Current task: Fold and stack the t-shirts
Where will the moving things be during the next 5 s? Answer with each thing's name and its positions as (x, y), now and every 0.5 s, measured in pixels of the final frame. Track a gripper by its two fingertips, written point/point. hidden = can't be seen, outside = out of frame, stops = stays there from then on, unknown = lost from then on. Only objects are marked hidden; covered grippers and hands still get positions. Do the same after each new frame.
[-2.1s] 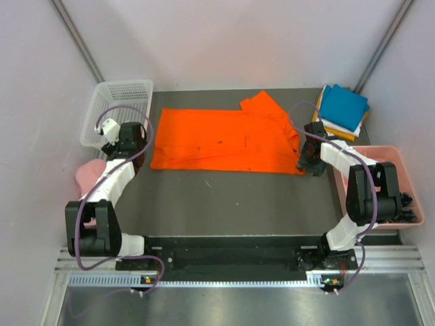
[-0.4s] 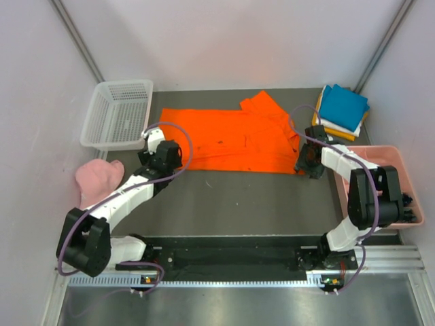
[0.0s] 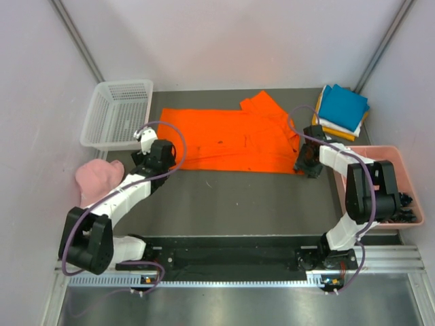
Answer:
orange t-shirt: (229, 139) (229, 139) (229, 139) (229, 139) (229, 139) (230, 141) (233, 155) (234, 170) (234, 175) stops
robot's left gripper: (145, 166)/(164, 158) (145, 167)/(163, 159) (143, 173)/(158, 167) (145, 172)/(157, 166) (154, 164)/(156, 164) (156, 168)/(156, 168) (153, 182)/(153, 182) (157, 195)/(157, 195) (144, 202)/(149, 197) (132, 195)/(149, 177) (146, 162)/(164, 151)
robot's right gripper: (298, 172)/(308, 176) (302, 169)/(302, 169) (302, 169)/(302, 169) (302, 169)/(302, 169) (302, 169)/(302, 169) (302, 174)/(302, 174) (305, 186)/(306, 187) (309, 200)/(309, 200) (308, 201)/(314, 205) (308, 196)/(319, 202) (296, 150)/(306, 156)

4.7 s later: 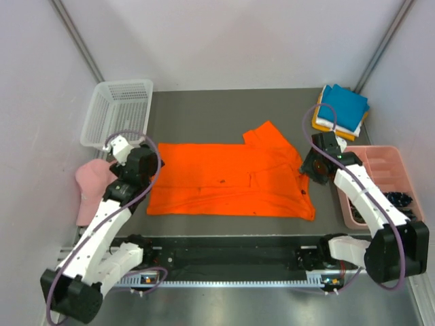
robot's left gripper: (135, 172)/(153, 158) (155, 158)/(172, 151) (162, 134)/(179, 131) (151, 133)/(167, 131) (154, 139)/(166, 138) (154, 142)/(167, 141) (155, 144)/(168, 143) (156, 147)/(166, 146) (160, 147)/(160, 147) stops
robot's right gripper: (303, 173)/(314, 179) (289, 142)/(300, 146) (285, 143)/(295, 147) (284, 142)/(294, 146) (284, 143)/(294, 147) (283, 144)/(293, 147) (283, 143)/(292, 147) (282, 143)/(292, 147) (282, 143)/(292, 147) (275, 125)/(287, 128) (270, 125)/(282, 128)

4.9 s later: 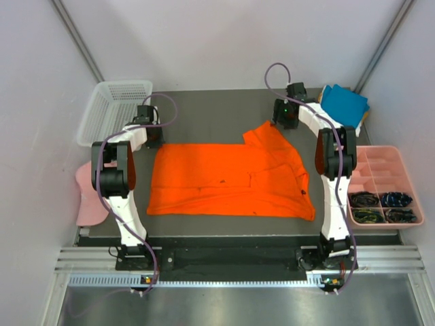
orange t-shirt: (233, 177) (233, 177) (233, 177) (233, 177) (232, 178) (232, 182) (231, 188) (231, 192) (232, 196) stops
robot's left gripper: (161, 147)/(161, 147) (161, 147)/(161, 147) (161, 147)/(161, 147) (160, 147)/(160, 147) (158, 148)/(158, 148) (156, 148)/(156, 148) (154, 155)/(154, 155) (152, 165)/(152, 165) (150, 174)/(150, 174) (154, 183)/(154, 183) (150, 188)/(150, 188)
robot's right gripper: (271, 126)/(284, 128) (263, 123)/(274, 126) (268, 127)/(268, 127) (270, 129)/(270, 129) (284, 124)/(284, 124) (288, 145)/(288, 145) (298, 161)/(298, 161) (302, 179)/(302, 179) (303, 193)/(303, 193) (303, 201)/(303, 201) (303, 202)/(303, 202)

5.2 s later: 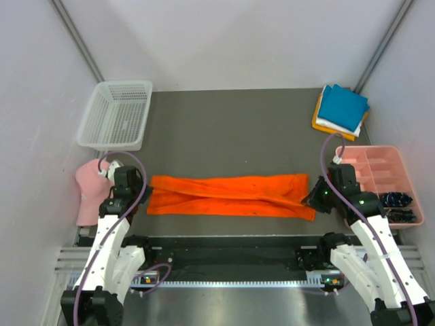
robot's left gripper: (149, 189)/(149, 189) (151, 196)/(151, 196) (148, 209)/(155, 195) (144, 211)/(154, 190) (144, 204)/(155, 184) (172, 177)/(190, 169) (231, 182)/(246, 191) (250, 186)/(264, 198) (267, 187)/(278, 198) (268, 189)/(278, 200) (266, 190)/(275, 201)
robot's right gripper: (303, 202)/(303, 202) (304, 202)/(304, 202) (304, 203)/(304, 203) (303, 203)/(304, 204) (299, 198)/(313, 207) (299, 194)/(313, 202) (300, 200)/(313, 209) (299, 212)/(311, 221) (297, 217)/(308, 225) (296, 221)/(305, 228) (295, 220)/(302, 226)

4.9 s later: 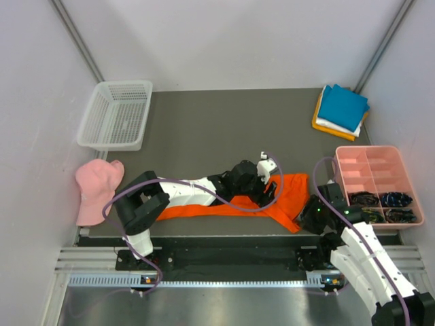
robot's left gripper: (266, 190)/(276, 201) (265, 191)/(274, 201) (264, 193)/(272, 202) (264, 197)/(271, 205) (267, 198)/(272, 203) (271, 200)/(271, 200) (266, 198)/(266, 198) (256, 201)/(256, 201) (256, 202)/(256, 202) (255, 201)/(255, 201) (255, 193)/(255, 193)
robot's right gripper: (295, 221)/(303, 227) (295, 223)/(299, 227) (297, 226)/(297, 226) (297, 226)/(297, 226) (297, 226)/(297, 226) (297, 226)/(297, 226) (297, 215)/(297, 215) (296, 198)/(296, 198) (294, 185)/(294, 185) (292, 181)/(292, 181) (289, 173)/(289, 173)

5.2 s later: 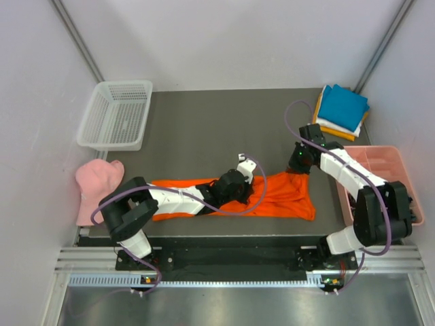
robot's right gripper: (288, 171)/(288, 171) (286, 169)/(286, 169) (284, 165)/(284, 165) (285, 161)/(294, 164) (292, 178)/(301, 181) (293, 190)/(300, 193) (295, 189)/(302, 192) (295, 188)/(302, 191) (289, 183)/(301, 187) (287, 187)/(297, 190) (291, 189)/(291, 189)

